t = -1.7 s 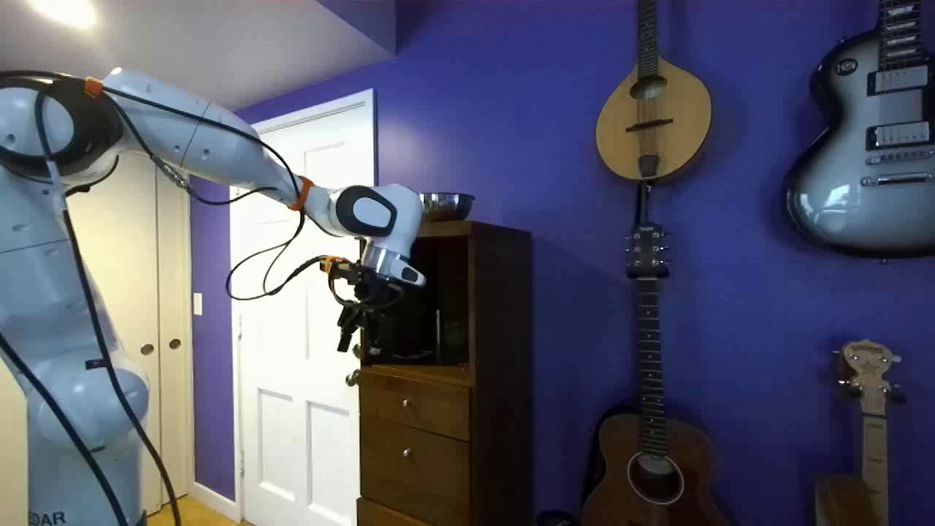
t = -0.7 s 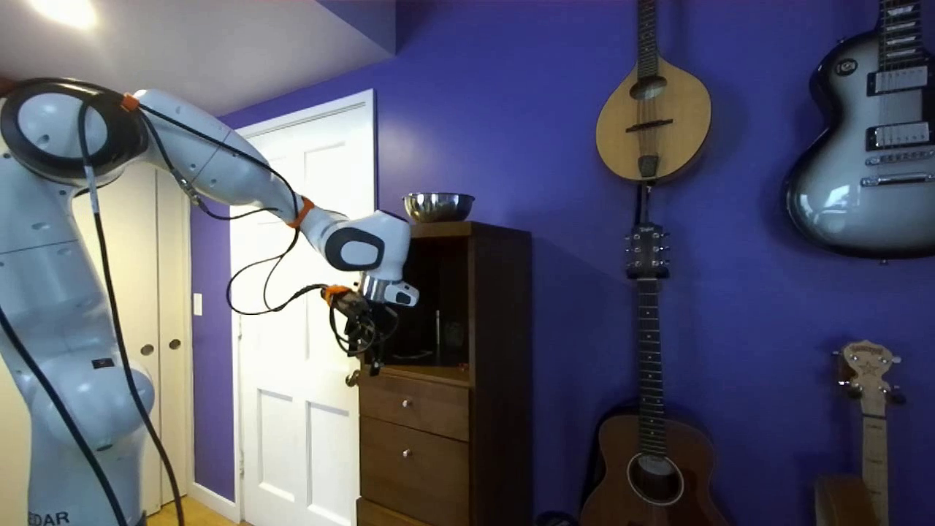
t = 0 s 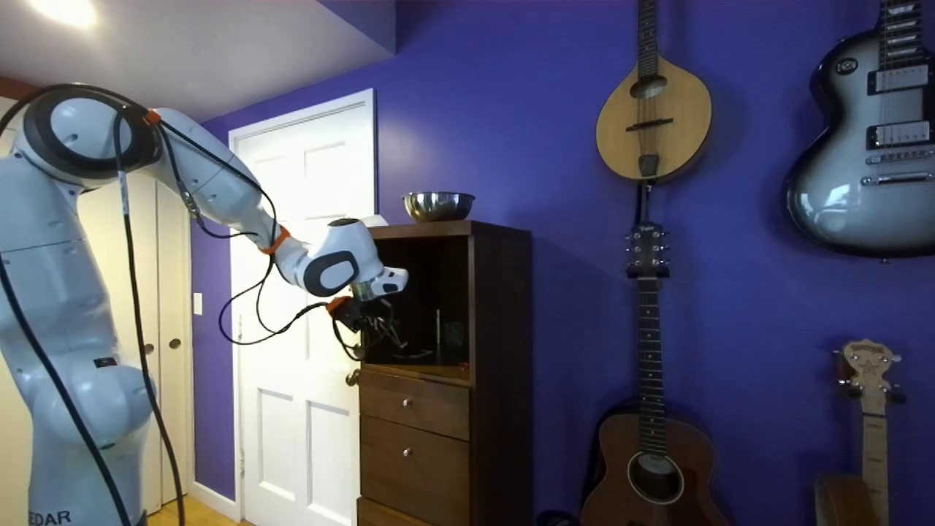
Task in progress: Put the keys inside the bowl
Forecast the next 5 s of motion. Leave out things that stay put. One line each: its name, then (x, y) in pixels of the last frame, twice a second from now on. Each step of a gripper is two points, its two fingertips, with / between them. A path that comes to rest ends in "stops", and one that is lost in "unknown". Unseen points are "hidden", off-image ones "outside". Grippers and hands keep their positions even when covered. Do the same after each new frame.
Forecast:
keys with orange keychain: (459, 368) (459, 368) (459, 368) (459, 368) (459, 368) (459, 368) (459, 368) (459, 368) (459, 366) (457, 364) (427, 368)
gripper: (405, 353)/(387, 341) (426, 354)/(414, 341) (440, 348)/(430, 337) (443, 349)/(436, 337) (460, 354)/(455, 345) (461, 362)/(456, 355) (472, 364)/(467, 357) (477, 365)/(473, 360) (474, 362)/(473, 361) (471, 361)/(469, 359) (448, 362)/(445, 358)

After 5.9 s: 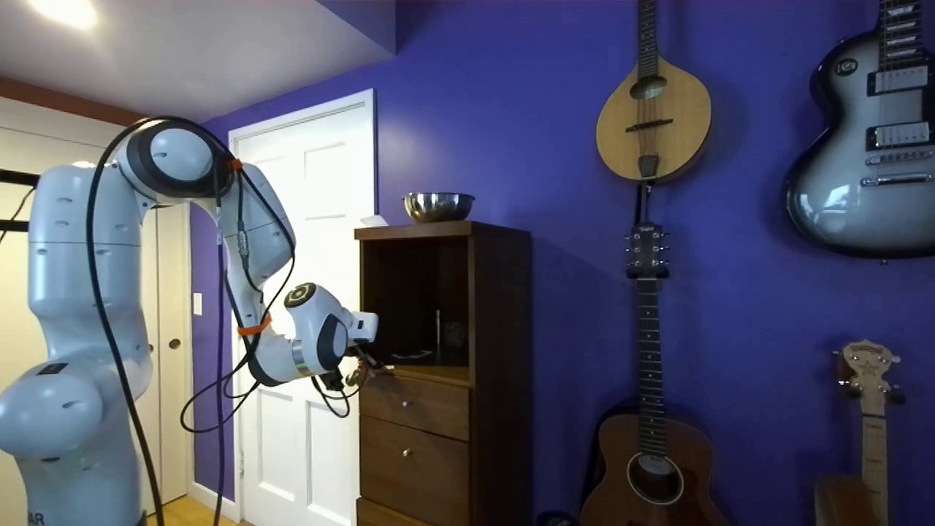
keys with orange keychain: (373, 374) (378, 362) (384, 320) (386, 283) (386, 264) (377, 232) (348, 183) (352, 161) (383, 171) (412, 169) hidden
gripper: (379, 365)/(374, 361) (383, 365)/(377, 362) (395, 313)/(390, 311) (393, 266)/(389, 264) (389, 251)/(385, 250) (397, 242)/(390, 242) (357, 172)/(349, 173) (363, 152)/(355, 153) (390, 155)/(384, 157) (423, 164)/(417, 166) (430, 166)/(417, 169)

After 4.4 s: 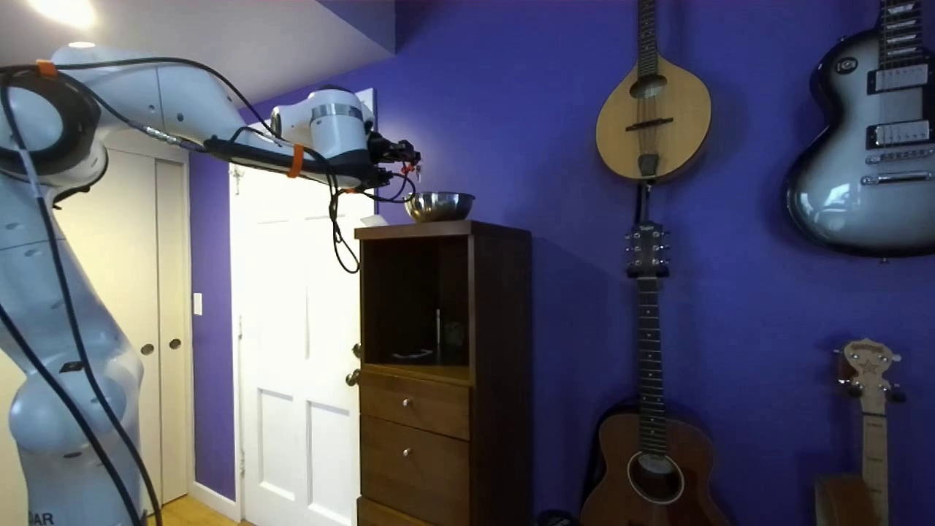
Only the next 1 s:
gripper: (418, 159)/(413, 160) (430, 171)/(419, 174) (413, 151)/(388, 158)

